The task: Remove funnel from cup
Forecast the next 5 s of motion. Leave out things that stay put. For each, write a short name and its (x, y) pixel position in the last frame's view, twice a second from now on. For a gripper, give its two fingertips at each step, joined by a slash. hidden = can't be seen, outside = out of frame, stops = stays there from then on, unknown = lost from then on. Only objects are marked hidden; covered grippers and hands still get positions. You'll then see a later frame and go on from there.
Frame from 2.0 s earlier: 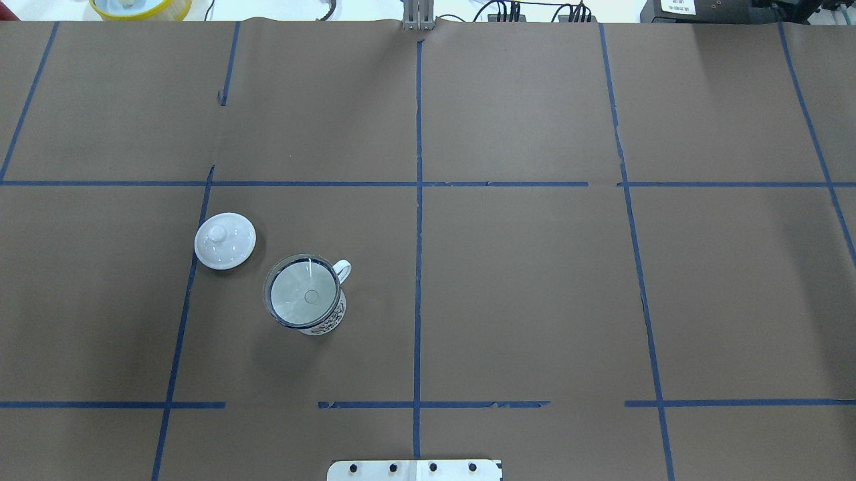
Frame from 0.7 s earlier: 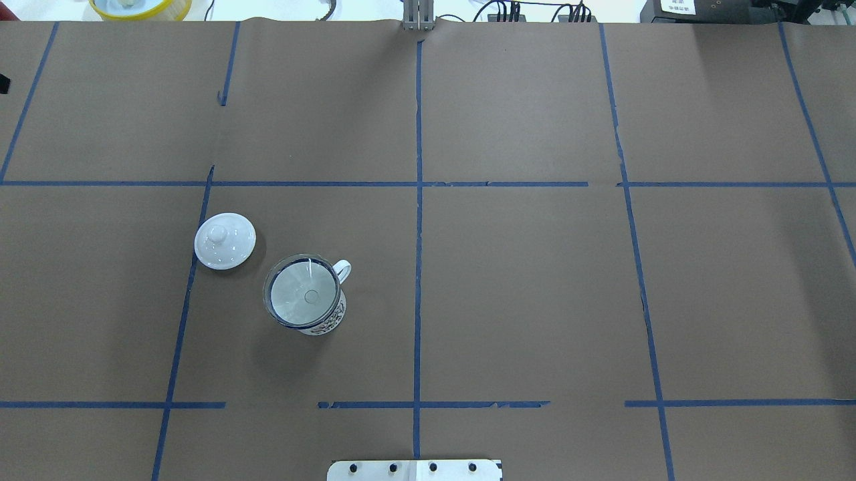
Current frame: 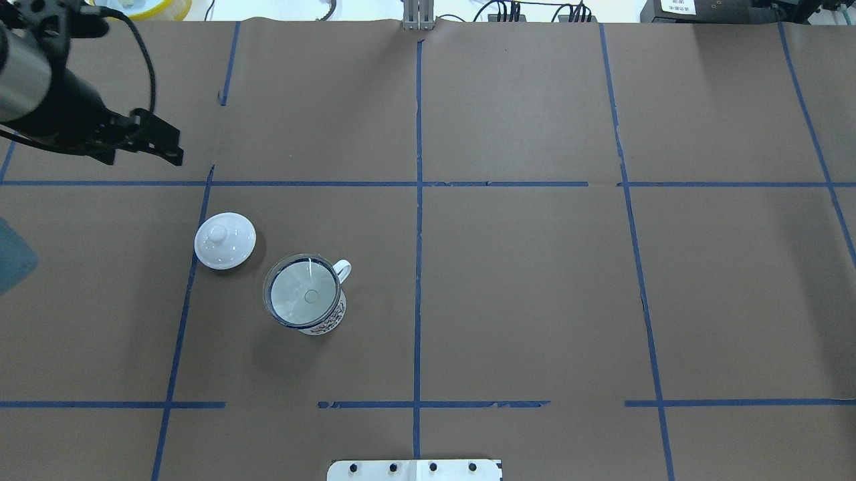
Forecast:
clear glass funnel: (302, 291) (302, 291) (302, 291) (302, 291) (302, 291) (299, 290) (296, 287) (271, 230) (247, 173) (258, 88) (260, 87)
robot's left gripper: (132, 165)/(196, 167) (186, 186)/(252, 189) (249, 240)/(312, 239) (288, 260)/(341, 257) (307, 277)/(349, 275) (325, 285)/(347, 284) (331, 284)/(333, 284) (300, 241)/(303, 241) (284, 134)/(286, 133) (285, 52)/(286, 51) (272, 58)/(273, 56)

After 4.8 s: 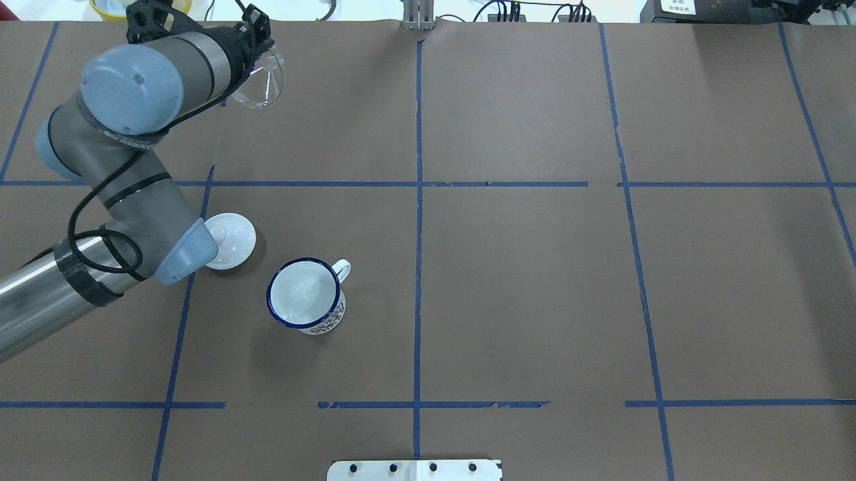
clear glass funnel: (254, 76) (272, 110) (284, 130) (287, 137) stops
robot's left gripper: (269, 44)/(270, 43) (281, 82)/(281, 81) (289, 102)/(289, 100) (291, 117)/(296, 105) (283, 130)/(306, 94) (257, 153)/(292, 125) (217, 179)/(264, 167) (194, 200)/(245, 200) (192, 207)/(241, 207) (199, 218)/(243, 219) (199, 232)/(237, 233)

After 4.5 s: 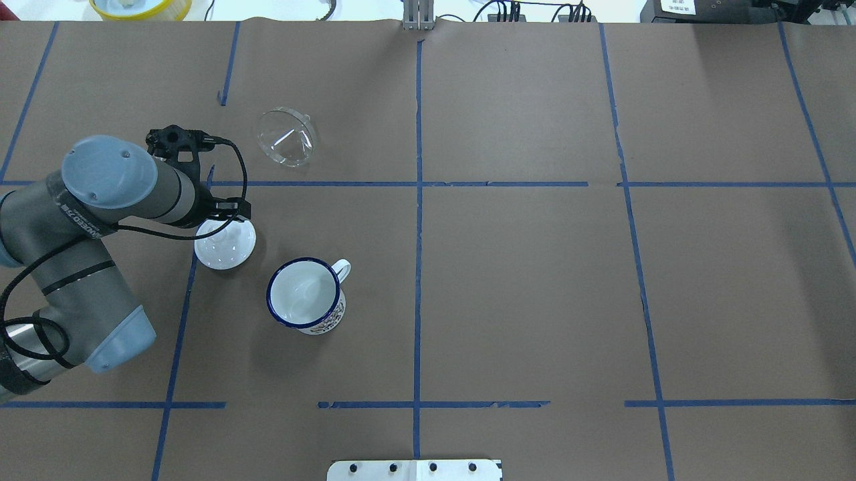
robot's left gripper: (200, 219)/(243, 220) (199, 234)/(236, 234) (204, 236)/(235, 237) (205, 235)/(235, 236) (208, 236)/(237, 236) stops

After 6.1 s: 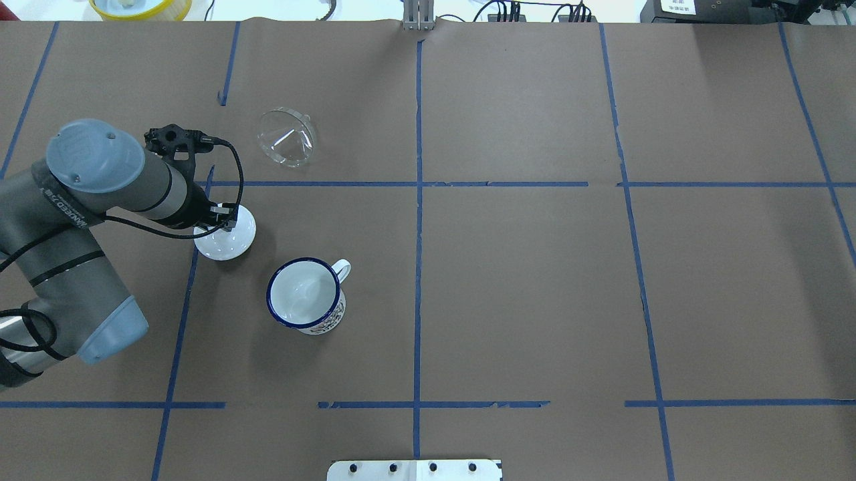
white lid with knob: (225, 231) (206, 210) (218, 215) (253, 241) (281, 267) (295, 288) stops
robot's left gripper: (210, 224)/(229, 225) (190, 200)/(211, 200) (186, 192)/(209, 190) (236, 226)/(259, 223) (266, 258)/(290, 255) (279, 279)/(303, 275) stops

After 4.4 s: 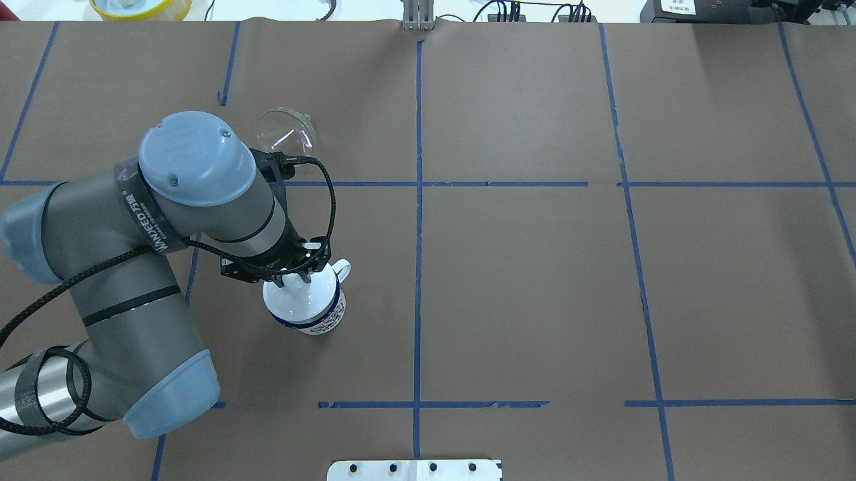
robot's left gripper: (284, 280)/(307, 277) (285, 281)/(307, 277) (286, 280)/(309, 277) (286, 280)/(309, 277) (286, 280)/(309, 277) (287, 280)/(309, 276) (281, 280)/(316, 274) (266, 279)/(325, 270) (266, 256)/(326, 247) (231, 188)/(288, 183) (91, 110)/(146, 120)

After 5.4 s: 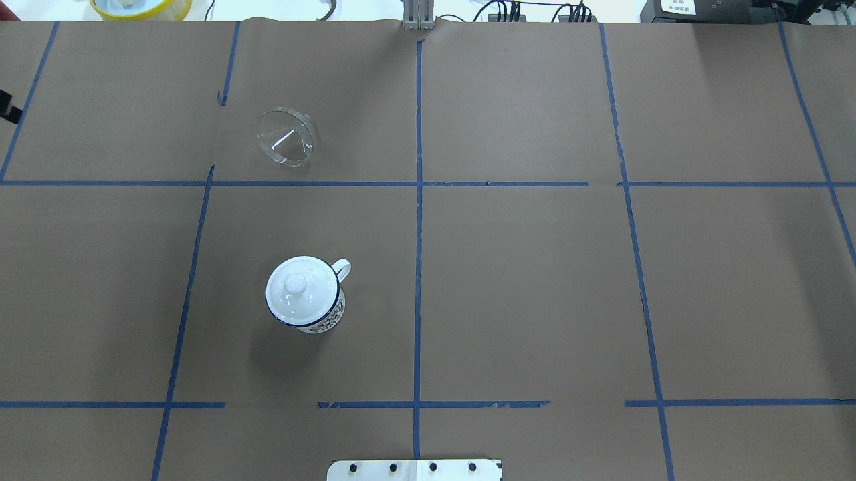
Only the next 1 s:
robot's left gripper: outside/(16, 119) outside outside

